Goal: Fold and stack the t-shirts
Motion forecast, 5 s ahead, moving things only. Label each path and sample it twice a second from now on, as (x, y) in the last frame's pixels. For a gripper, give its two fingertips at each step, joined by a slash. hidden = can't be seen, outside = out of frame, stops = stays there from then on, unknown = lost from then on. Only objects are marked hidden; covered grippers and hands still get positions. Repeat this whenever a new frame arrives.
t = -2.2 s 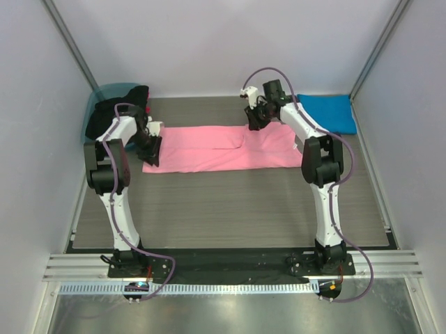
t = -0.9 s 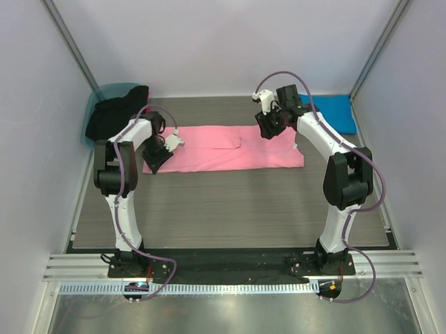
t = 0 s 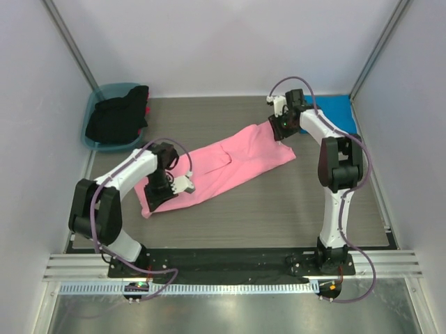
pink t-shirt: (215, 169) (216, 168) (218, 168) (222, 169) (223, 169) (223, 169) (223, 169) (223, 169) (223, 169) (224, 160) (227, 144)
robot's left gripper: (152, 211)/(152, 211) (159, 212)/(159, 212) (194, 216)/(194, 216) (235, 218)/(235, 219) (235, 182)/(237, 193) (183, 184)/(191, 186) (179, 215)/(190, 212) (180, 218)/(188, 215) (181, 220)/(186, 218) (185, 212)/(185, 212) (193, 155)/(193, 155)
robot's right gripper: (275, 140)/(282, 136) (274, 137)/(274, 137) (256, 120)/(256, 120) (235, 109)/(235, 108) (257, 80)/(267, 78) (253, 156)/(263, 159) (246, 214)/(255, 218) (239, 229)/(248, 232) (235, 230)/(243, 232) (241, 226)/(241, 226) (249, 174)/(249, 174)

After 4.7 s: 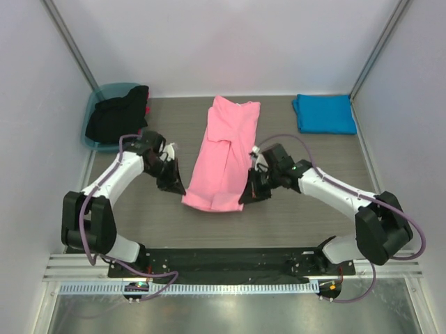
pink t-shirt: (225, 155) (227, 143) (228, 141) (228, 141) (228, 141) (228, 141) (228, 141) (227, 138) stops
robot's left gripper: (185, 193)/(185, 193) (197, 145)/(197, 145) (200, 137)/(200, 137) (193, 136)/(200, 135) (183, 154)/(194, 151) (188, 173)/(198, 169) (196, 177)/(200, 175) (198, 177)/(198, 177) (197, 158)/(197, 158) (195, 178)/(195, 178) (201, 126)/(201, 126)
robot's right gripper: (241, 203)/(241, 203) (255, 164)/(255, 164) (255, 154)/(255, 154) (250, 146)/(255, 149) (255, 162)/(265, 168) (249, 175)/(257, 181) (247, 180)/(252, 184) (248, 175)/(248, 175) (251, 153)/(251, 153) (254, 171)/(254, 171) (253, 126)/(253, 126)

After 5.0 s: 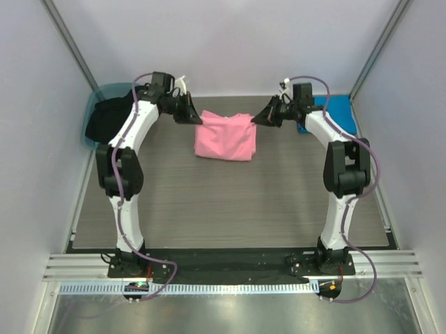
robot's left gripper: (202, 123)/(202, 123) (196, 114)/(204, 113) (205, 131)/(212, 129) (196, 122)/(202, 120) (197, 123)/(203, 121) (204, 122)/(208, 121) (206, 121)/(206, 121) (207, 119)/(207, 119) (208, 108)/(208, 108) stops
robot's right gripper: (253, 122)/(253, 122) (251, 118)/(259, 124) (254, 126)/(262, 133) (252, 121)/(259, 127) (248, 122)/(254, 126) (247, 124)/(252, 127) (249, 128)/(250, 128) (249, 125)/(249, 125) (248, 119)/(248, 119) stops

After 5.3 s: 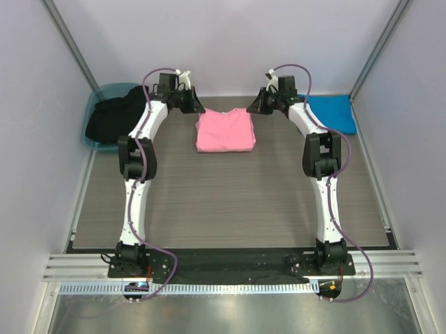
pink t-shirt: (225, 131) (221, 125) (221, 127) (221, 127) (221, 127) (221, 127) (221, 127) (240, 124) (267, 122) (290, 117) (307, 110)
robot's left gripper: (205, 111)/(205, 111) (197, 102)/(197, 102) (186, 102)/(194, 102) (219, 122)/(220, 122) (232, 131)/(232, 131) (232, 138)/(232, 137) (231, 138)/(232, 138) (227, 129)/(228, 128) (219, 122)/(220, 122) (222, 119)/(223, 118) (225, 122)/(226, 122)
robot's right gripper: (247, 112)/(247, 112) (242, 104)/(242, 104) (243, 105)/(252, 107) (245, 120)/(252, 128) (241, 122)/(248, 130) (236, 122)/(242, 129) (236, 129)/(236, 129) (249, 122)/(250, 122) (286, 115)/(286, 115) (302, 106)/(302, 106) (321, 101)/(322, 101)

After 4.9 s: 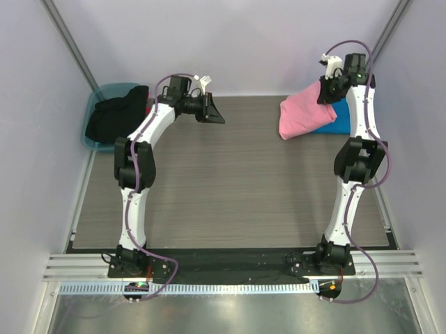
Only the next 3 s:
pink t-shirt: (306, 111) (313, 106) (321, 108) (326, 110) (329, 112) stops
robot's left gripper: (224, 122)/(225, 121) (227, 124)/(228, 124) (226, 125)/(227, 125) (226, 128)/(227, 128) (227, 130)/(229, 130) (201, 110)/(209, 111) (174, 107)/(194, 108)
robot's right gripper: (318, 102)/(319, 101) (326, 94)/(326, 94) (339, 94)/(340, 94) (344, 106)/(344, 106) (344, 107)/(355, 105) (328, 89)/(353, 83) (274, 117)/(296, 116)

